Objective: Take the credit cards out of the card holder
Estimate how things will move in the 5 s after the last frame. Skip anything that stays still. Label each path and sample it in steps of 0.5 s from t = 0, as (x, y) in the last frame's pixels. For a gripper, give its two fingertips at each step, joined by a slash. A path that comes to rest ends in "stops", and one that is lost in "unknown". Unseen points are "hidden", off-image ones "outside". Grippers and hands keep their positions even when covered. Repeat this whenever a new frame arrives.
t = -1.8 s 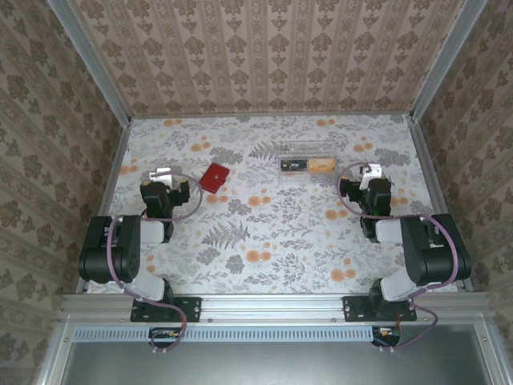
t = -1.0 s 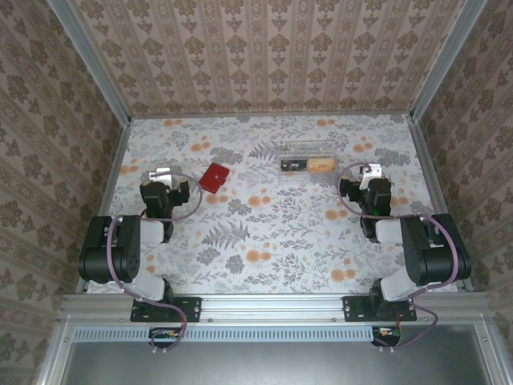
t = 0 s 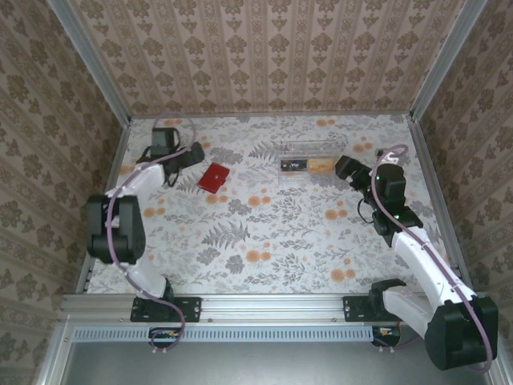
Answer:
red card holder: (214, 177) (214, 178) (247, 211) (271, 232) (277, 239) (277, 240) (277, 238) (277, 235) (279, 232) stops
robot's left gripper: (173, 161)/(197, 152) (204, 173)/(219, 170) (232, 197)/(243, 196) (262, 228)/(277, 227) (214, 215)/(239, 205) (200, 223)/(224, 213) (202, 226)/(226, 216) (204, 227)/(228, 217) (205, 227)/(229, 217) stops
robot's right gripper: (343, 159)/(365, 170) (316, 174)/(342, 179) (313, 180)/(340, 184) (310, 193)/(339, 194) (284, 227)/(302, 220) (273, 239)/(286, 233) (276, 238)/(286, 234) (278, 236)/(289, 230) (282, 231)/(283, 231) (276, 228)/(290, 222) (282, 228)/(293, 224)

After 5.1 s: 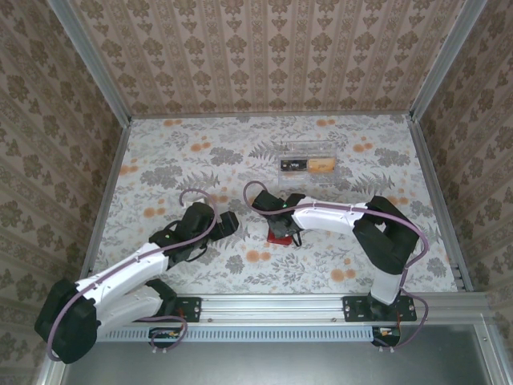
robot's left gripper: (208, 229)/(232, 220) (208, 230)/(232, 220) (231, 229)/(246, 224) (238, 220)/(258, 214) (228, 217)/(250, 210) (246, 223)/(263, 221) (270, 226)/(285, 225) (277, 228)/(293, 228) (279, 228)/(294, 228) (267, 224)/(284, 224) (265, 228)/(283, 228)
robot's right gripper: (281, 229)/(294, 224) (285, 226)/(286, 226) (283, 226)/(284, 226) (275, 214)/(275, 214) (289, 215)/(290, 215) (321, 229)/(322, 229) (320, 229)/(321, 229) (318, 229)/(323, 229) (306, 232)/(315, 232) (310, 237)/(313, 237) (310, 237)/(313, 237)

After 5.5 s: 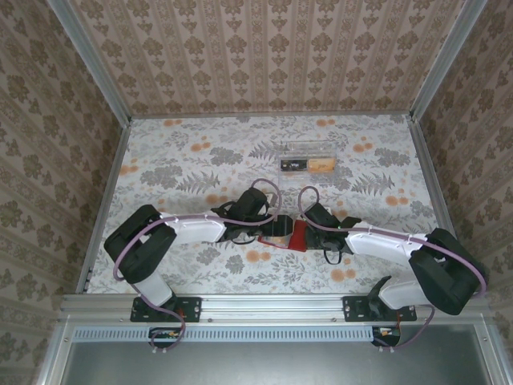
orange credit card: (278, 232) (281, 230) (284, 230) (286, 231) (288, 231) (289, 232) (286, 232) (278, 234) stops
robot's left gripper: (272, 228)/(291, 228) (274, 226)/(296, 226) (278, 227)/(295, 226) (279, 227)/(290, 225) (280, 226)/(299, 228) (279, 226)/(301, 231) (279, 227)/(303, 237) (266, 229)/(290, 236) (266, 230)/(285, 237) (270, 228)/(285, 234) (250, 227)/(264, 229)
robot's right gripper: (311, 238)/(313, 238) (312, 237)/(319, 237) (314, 237)/(318, 237) (315, 239)/(320, 239) (313, 235)/(325, 236) (311, 232)/(327, 234) (316, 222)/(333, 226) (315, 227)/(331, 232) (313, 227)/(328, 231) (310, 227)/(319, 229) (283, 223)/(287, 223)

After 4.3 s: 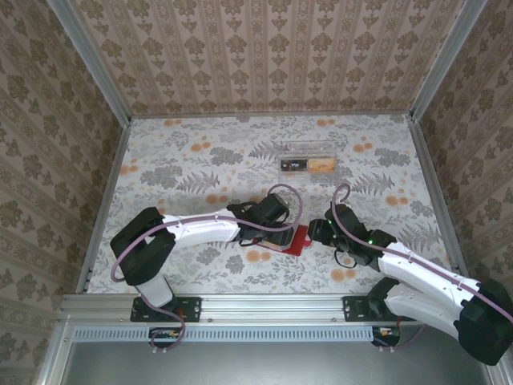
orange credit card: (276, 234) (275, 234) (275, 233) (275, 233) (276, 233) (278, 232) (292, 234) (303, 229) (304, 200) (303, 180) hidden
robot's left gripper: (270, 229)/(286, 235) (256, 226)/(271, 230) (261, 227)/(268, 228) (265, 231)/(268, 232) (266, 231)/(269, 231) (266, 229)/(267, 229) (266, 228)/(266, 228) (265, 228)/(267, 228) (247, 212)/(265, 213) (219, 215)/(243, 216) (211, 217)/(235, 218)
robot's right gripper: (312, 227)/(326, 230) (291, 221)/(296, 222) (283, 232)/(288, 232) (280, 235)/(285, 236) (282, 235)/(285, 236) (286, 235)/(286, 235) (298, 236)/(299, 237) (310, 233)/(310, 233) (306, 198)/(307, 198) (306, 176)/(307, 175) (312, 168)/(312, 168)

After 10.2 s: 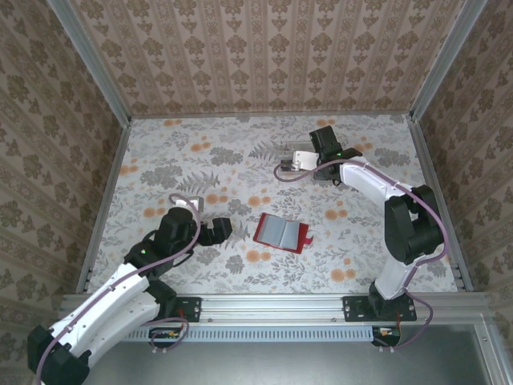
robot's left gripper: (203, 223)/(228, 222) (202, 223)/(227, 221) (202, 223)/(226, 221) (202, 223)/(226, 221) (201, 223)/(225, 221) (200, 224)/(225, 222) (202, 225)/(226, 222) (215, 225)/(236, 222) (244, 221)/(257, 221) (257, 223)/(268, 223) (262, 230)/(273, 230)
robot's right gripper: (322, 162)/(322, 161) (324, 162)/(324, 161) (324, 161)/(324, 160) (324, 161)/(324, 161) (324, 168)/(324, 161) (322, 162)/(325, 151) (323, 139)/(337, 134) (313, 159)/(339, 162) (295, 226)/(296, 226) (298, 240)/(298, 240) (298, 241)/(299, 241)

